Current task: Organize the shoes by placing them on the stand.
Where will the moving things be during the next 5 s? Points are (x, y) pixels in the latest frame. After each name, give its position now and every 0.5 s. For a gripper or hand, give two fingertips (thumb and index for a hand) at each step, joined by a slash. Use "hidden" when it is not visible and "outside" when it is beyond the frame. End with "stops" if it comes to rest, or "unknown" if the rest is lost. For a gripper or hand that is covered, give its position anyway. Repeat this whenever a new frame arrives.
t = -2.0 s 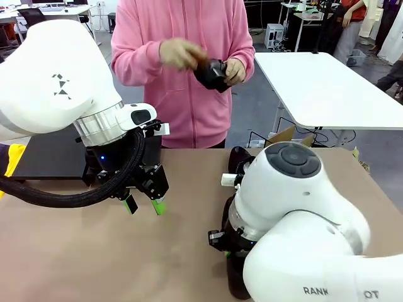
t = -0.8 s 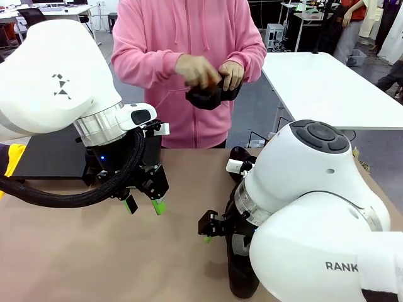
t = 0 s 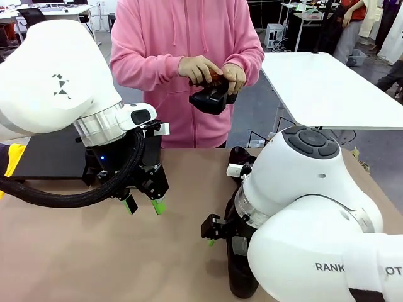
black leather shoe: (242, 248) (242, 248) (242, 248) (242, 248) (247, 246) (246, 246) (246, 246) (246, 246) (246, 246) (238, 239) (205, 207)
dark leather shoe: (213, 96) (215, 96) (214, 100) (215, 102) (224, 92) (234, 78) (233, 78) (240, 74) (247, 70) (242, 69) (238, 67)
brown shoe brush: (207, 79) (206, 81) (211, 88) (214, 89) (201, 92) (213, 72) (218, 66) (216, 63) (213, 60) (212, 59) (210, 56)
hand on the left: (213, 67)/(222, 73) (210, 70)/(218, 78) (216, 78)/(224, 88) (221, 78)/(230, 88) (205, 79)/(213, 85) (214, 63)/(221, 65) (218, 55)/(228, 57) (218, 52)/(228, 52) (217, 48)/(227, 48) (215, 46)/(224, 46) (213, 43)/(222, 43)
hand on the right: (222, 74)/(229, 94) (222, 76)/(234, 93) (223, 79)/(232, 97) (224, 80)/(231, 98) (228, 78)/(234, 96) (242, 67)/(242, 95) (241, 66)/(239, 91) (236, 66)/(243, 93) (232, 67)/(247, 94) (232, 65)/(243, 91) (234, 60)/(243, 89)
robot's left gripper: (162, 211)/(137, 210) (176, 221)/(150, 219) (223, 236)/(192, 238) (230, 239)/(204, 238) (238, 235)/(212, 233) (239, 230)/(211, 230) (240, 234)/(212, 234) (241, 244)/(215, 245) (240, 251)/(228, 251) (233, 251)/(231, 251) (216, 230)/(215, 230)
robot's right gripper: (247, 247)/(211, 242) (256, 232)/(217, 225) (337, 194)/(297, 175) (352, 194)/(311, 174) stops

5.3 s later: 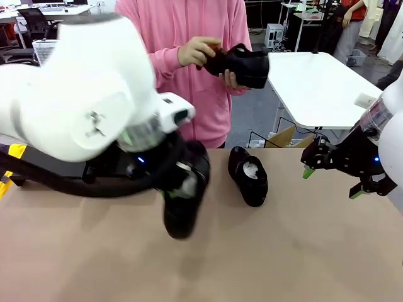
black leather shoe: (186, 189) (149, 147) (138, 133) (136, 134) (136, 136) (137, 139) stops
dark leather shoe: (236, 66) (243, 70) (244, 77) (242, 80) (245, 81) (252, 78) (260, 78) (263, 81) (260, 83) (259, 85) (262, 87)
brown shoe brush: (209, 54) (215, 62) (226, 65) (234, 63) (233, 66) (230, 68) (224, 74) (222, 79) (225, 80) (227, 83) (224, 88)
hand on the left: (212, 42)/(220, 42) (219, 50)/(229, 52) (229, 50)/(239, 49) (236, 46)/(246, 44) (235, 51)/(245, 51) (232, 57)/(242, 57) (225, 63)/(235, 66) (223, 67)/(232, 73) (226, 67)/(235, 75) (229, 69)/(237, 78) (230, 76)/(240, 78)
hand on the right: (236, 58)/(243, 87) (247, 58)/(254, 87) (254, 58)/(263, 86) (254, 60)/(265, 85) (256, 63)/(268, 88) (258, 63)/(271, 93) (262, 64)/(276, 97) (265, 64)/(279, 96) (266, 64)/(278, 93) (269, 64)/(277, 91) (273, 67)/(276, 94)
robot's left gripper: (171, 195)/(170, 195) (132, 151)/(130, 151) (127, 141)/(125, 141) (127, 140)/(126, 140) (126, 144)/(125, 144) (130, 143)/(124, 144) (134, 134)/(121, 135) (134, 135)/(121, 136) (134, 135)/(121, 136) (139, 127)/(125, 128) (148, 143)/(132, 142)

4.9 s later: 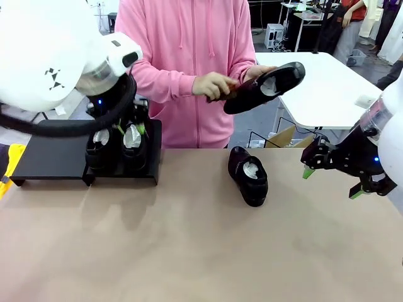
dark leather shoe: (264, 87) (252, 84) (255, 83) (253, 78) (259, 77) (263, 77) (256, 77) (252, 75) (252, 72) (243, 79) (261, 105)
brown shoe brush: (222, 93) (236, 72) (227, 75) (225, 75) (219, 75) (214, 73) (223, 70) (219, 71) (178, 90) (172, 95) (179, 96)
hand on the left: (228, 80)/(237, 82) (238, 59)/(249, 58) (231, 63)/(241, 65) (226, 65)/(237, 69) (221, 65)/(230, 72) (218, 63)/(225, 72) (227, 58)/(235, 63) (224, 59)/(232, 61) (180, 81)/(182, 89) (174, 86)/(175, 96) (181, 87)/(183, 98)
hand on the right: (276, 67)/(277, 93) (262, 66)/(272, 95) (261, 69)/(272, 99) (260, 68)/(269, 97) (263, 69)/(273, 98) (266, 69)/(277, 99) (261, 63)/(272, 91) (256, 58)/(266, 86) (249, 62)/(253, 86) (242, 65)/(244, 88) (263, 88)/(273, 103)
robot's left gripper: (143, 130)/(127, 129) (144, 183)/(128, 183) (122, 184)/(105, 185) (126, 187)/(110, 188) stops
robot's right gripper: (350, 195)/(308, 175) (350, 195)/(308, 175) (350, 195)/(308, 175) (342, 194)/(299, 178) (312, 183)/(275, 179) (294, 170)/(264, 172) (285, 159)/(257, 160) (287, 161)/(259, 162) (286, 167)/(259, 168) (290, 156)/(262, 157) (321, 175)/(285, 174)

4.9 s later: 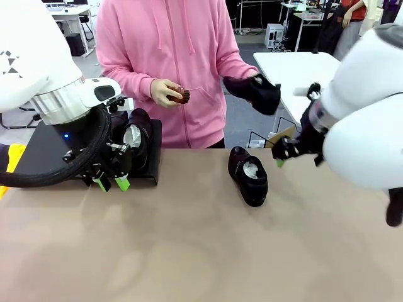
dark leather shoe: (253, 93) (278, 146) (281, 173) stops
brown shoe brush: (178, 95) (180, 99) (181, 100) (181, 101) (176, 102) (171, 103) (170, 102) (171, 100) (173, 98) (178, 102) (175, 102)
hand on the left: (179, 86)/(182, 97) (183, 90)/(183, 102) (185, 91)/(182, 104) (184, 92)/(183, 105) (178, 93)/(178, 107) (172, 95)/(173, 109) (169, 96)/(172, 110) (167, 97)/(174, 110) (165, 99)/(176, 109) (171, 100)/(179, 114) (168, 102)/(178, 114)
hand on the right: (257, 75)/(262, 94) (275, 130)/(297, 140) (277, 156)/(302, 171) (273, 155)/(293, 170) (254, 148)/(268, 160) (235, 142)/(243, 151) (228, 140)/(233, 147) (229, 140)/(234, 147) (230, 141)/(234, 147) stops
robot's right gripper: (316, 165)/(281, 164) (341, 206)/(304, 208) (346, 211)/(309, 214) (342, 206)/(306, 208) (330, 191)/(296, 194) (310, 174)/(280, 176) (288, 160)/(261, 163) (275, 158)/(257, 158) (272, 169)/(254, 169) (270, 172)/(253, 172) (264, 176)/(258, 176)

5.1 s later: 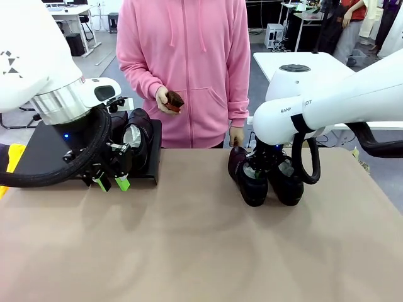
dark leather shoe: (249, 176) (248, 173) (233, 189) (211, 223) (209, 231) (207, 237) stops
brown shoe brush: (174, 101) (173, 99) (173, 99) (174, 100) (177, 102) (179, 103) (177, 104) (177, 105) (179, 107) (187, 105) (184, 105)
hand on the left: (167, 102)/(177, 113) (165, 100)/(177, 111) (165, 101)/(176, 112) (167, 100)/(176, 113) (172, 98)/(176, 116) (174, 98)/(175, 119) (168, 105)/(175, 119) (168, 106)/(180, 121) (171, 106)/(183, 122) (180, 100)/(187, 120) (177, 102)/(185, 120)
robot's left gripper: (126, 187)/(110, 187) (126, 187)/(110, 187) (126, 187)/(110, 187) (126, 187)/(110, 187) (126, 187)/(110, 187) (126, 187)/(110, 187) (126, 187)/(110, 187) (126, 187)/(110, 187) (127, 188)/(111, 188) (169, 208)/(150, 209) (231, 222)/(211, 222)
robot's right gripper: (263, 176)/(259, 177) (261, 175)/(260, 175) (251, 184)/(250, 184) (220, 223)/(218, 223) (224, 237)/(209, 234) (231, 226)/(201, 222) (236, 225)/(203, 222) (236, 225)/(203, 221) (243, 212)/(210, 207) (310, 176)/(278, 160) (304, 179)/(271, 164)

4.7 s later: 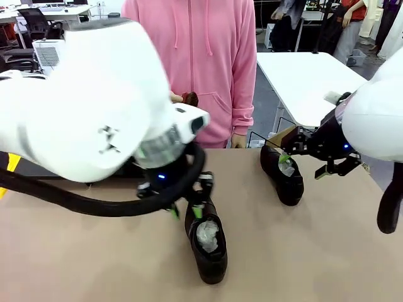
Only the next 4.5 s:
dark leather shoe: (207, 237) (207, 237) (207, 237) (207, 237) (206, 237) (205, 238) (186, 232) (132, 198) (60, 148) (26, 126)
brown shoe brush: (188, 104) (181, 105) (181, 107) (181, 109) (181, 109) (181, 108) hidden hidden (183, 109) (183, 109)
hand on the left: (182, 99)/(188, 120) (174, 105)/(183, 121) (174, 109)/(184, 123) (173, 111)/(185, 125) (173, 111)/(185, 125) (173, 111)/(185, 125) outside outside (176, 111)/(188, 127) (176, 111)/(188, 127)
robot's left gripper: (195, 212)/(176, 214) (241, 226)/(222, 225) (239, 231)/(222, 231) (235, 229)/(219, 231) (225, 236)/(213, 237) (220, 238)/(218, 238) (215, 235)/(214, 235) (141, 190)/(139, 190) (64, 123)/(63, 123) (34, 124)/(32, 124)
robot's right gripper: (317, 176)/(284, 159) (304, 179)/(271, 164) stops

